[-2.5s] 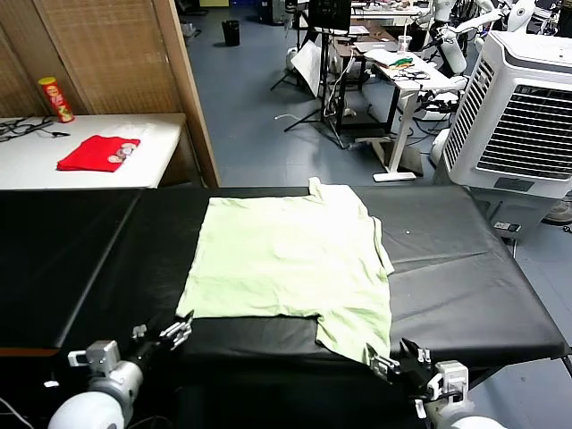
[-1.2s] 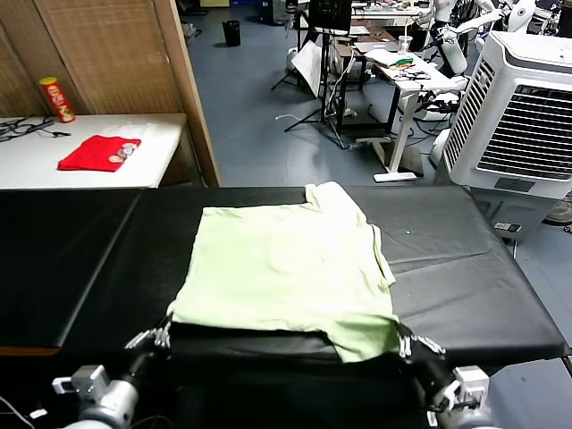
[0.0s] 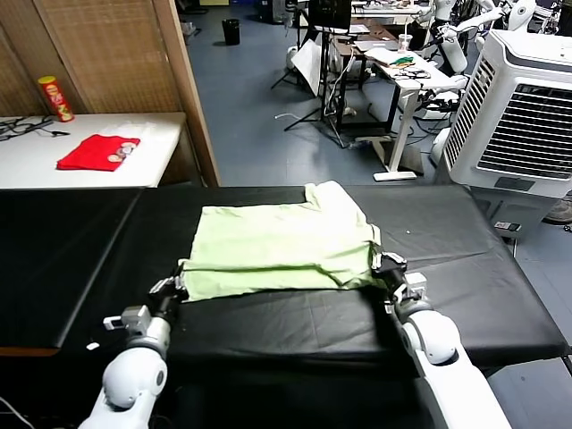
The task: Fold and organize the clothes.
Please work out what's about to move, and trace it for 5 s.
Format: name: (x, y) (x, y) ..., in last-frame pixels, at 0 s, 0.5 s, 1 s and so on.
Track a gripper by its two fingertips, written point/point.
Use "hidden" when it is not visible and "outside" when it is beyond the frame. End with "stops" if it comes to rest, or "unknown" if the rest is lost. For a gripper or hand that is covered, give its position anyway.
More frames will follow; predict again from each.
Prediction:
light green shirt: (288, 246) (289, 246) (289, 246) (287, 255) (284, 269) (281, 283) (281, 286) (281, 286) (279, 286) (276, 286) (274, 286)
robot's left gripper: (185, 265)/(188, 264) (172, 282)/(204, 279) (185, 294)/(200, 292) (180, 303)/(183, 303) (168, 336)/(171, 337) (140, 323)/(178, 327) (168, 238)/(200, 238) (179, 234)/(207, 232) (183, 241)/(203, 240) (191, 236)/(193, 236) (181, 239)/(184, 240)
robot's right gripper: (378, 246)/(364, 249) (396, 271)/(367, 278) (380, 283)/(377, 283) (389, 303)/(386, 303) (396, 334)/(378, 338) (412, 291)/(376, 298) (390, 216)/(359, 219) (365, 212)/(339, 215) (344, 218)/(330, 219) (341, 212)/(339, 213) (356, 226)/(354, 227)

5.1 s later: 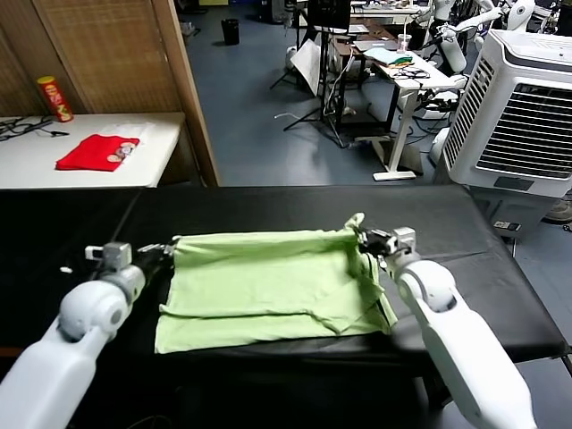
light green shirt: (273, 286) (275, 296) (276, 306) (276, 306) (275, 306) (273, 306) (269, 306) (270, 306) (268, 305) (258, 304) (237, 301)
robot's left gripper: (178, 244)/(181, 245) (168, 282)/(171, 283) (165, 304)/(173, 305) (153, 284)/(187, 286) (164, 283)/(194, 281) (178, 282)/(181, 282) (169, 276)/(181, 276) (156, 297)/(188, 294) (170, 307)/(183, 304) (148, 293)/(151, 293) (145, 280)/(149, 281)
robot's right gripper: (361, 235)/(358, 236) (363, 269)/(360, 269) (377, 271)/(353, 279) (387, 248)/(356, 253) (368, 248)/(343, 252) (358, 255)/(355, 255) (369, 259)/(346, 262) (383, 257)/(351, 261) (380, 257)/(348, 262) (385, 257)/(351, 262) (389, 262)/(355, 266)

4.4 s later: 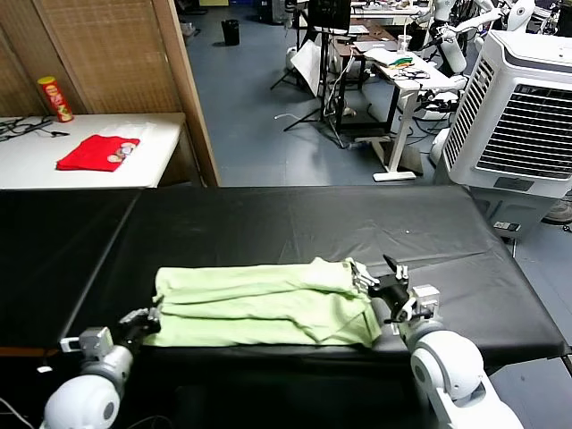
light green shirt: (263, 305) (241, 302) (240, 301) (254, 301) (262, 302) (262, 303) (261, 303) (260, 303) (218, 295) (152, 274) (181, 266)
robot's left gripper: (163, 298)/(167, 298) (124, 279)/(128, 279) (246, 292)/(250, 291) (285, 280)/(288, 280) (272, 277)/(297, 271) (212, 281)/(244, 277) (203, 296)/(230, 287) (209, 300)/(219, 293) (169, 278)/(172, 278) (100, 233)/(104, 234) (210, 249)/(213, 249)
robot's right gripper: (383, 257)/(350, 262) (387, 261)/(353, 265) (398, 272)/(364, 276) (386, 279)/(352, 283) (359, 269)/(326, 276) (330, 268)/(299, 281) (336, 262)/(303, 272) (338, 262)/(305, 272) (348, 264)/(314, 274) (346, 270)/(312, 279) (360, 279)/(325, 287)

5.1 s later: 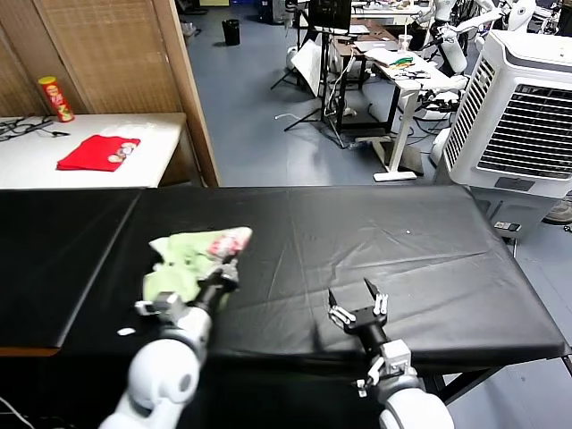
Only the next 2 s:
light green shirt: (191, 265) (229, 282) (230, 282) (247, 282) (264, 282)
robot's left gripper: (230, 251)/(233, 251) (262, 257)/(292, 260) (217, 257)/(253, 257) (198, 265)/(234, 263) (182, 280)/(220, 278)
robot's right gripper: (363, 281)/(328, 289) (336, 289)/(303, 296) (289, 287)/(269, 290) (314, 276)/(310, 277) (372, 278)/(338, 288)

